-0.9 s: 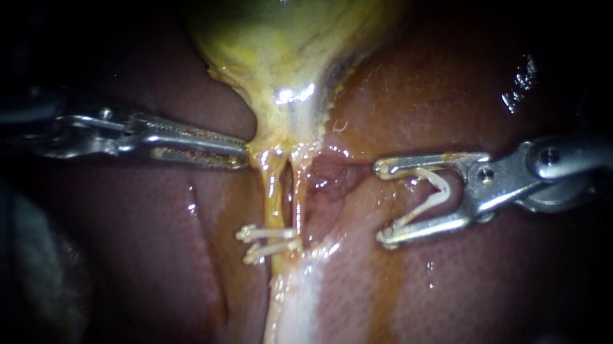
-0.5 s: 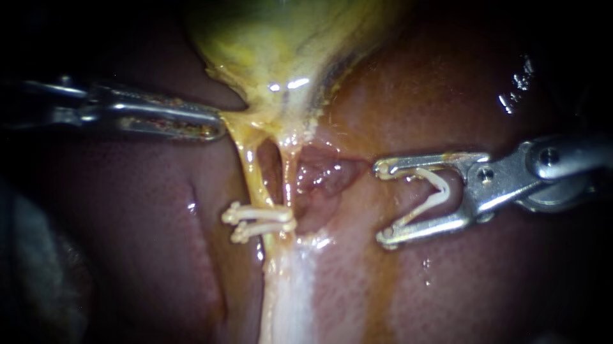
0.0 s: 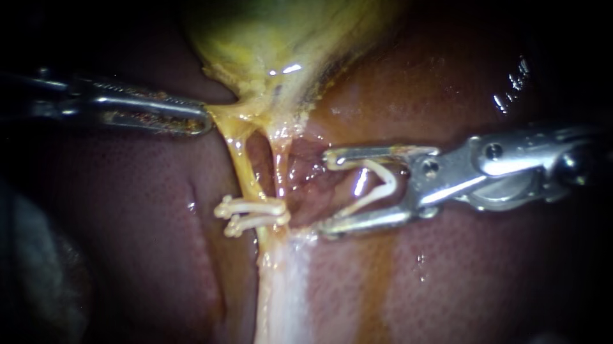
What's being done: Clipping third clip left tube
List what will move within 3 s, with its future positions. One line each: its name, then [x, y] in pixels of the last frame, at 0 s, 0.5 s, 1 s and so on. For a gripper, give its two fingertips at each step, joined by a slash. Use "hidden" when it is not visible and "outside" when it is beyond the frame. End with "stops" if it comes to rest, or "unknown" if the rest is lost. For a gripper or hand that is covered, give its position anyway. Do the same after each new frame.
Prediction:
white surgical clip: [362, 193] [302, 186] [290, 175] [244, 177] [234, 158] [233, 148] [233, 141]
right gripper: [326, 159]/[316, 231] [269, 161]/[258, 219] [264, 152]/[248, 201] [208, 161]/[195, 208] [195, 141]/[181, 187] [192, 134]/[179, 171] [190, 135]/[185, 156]

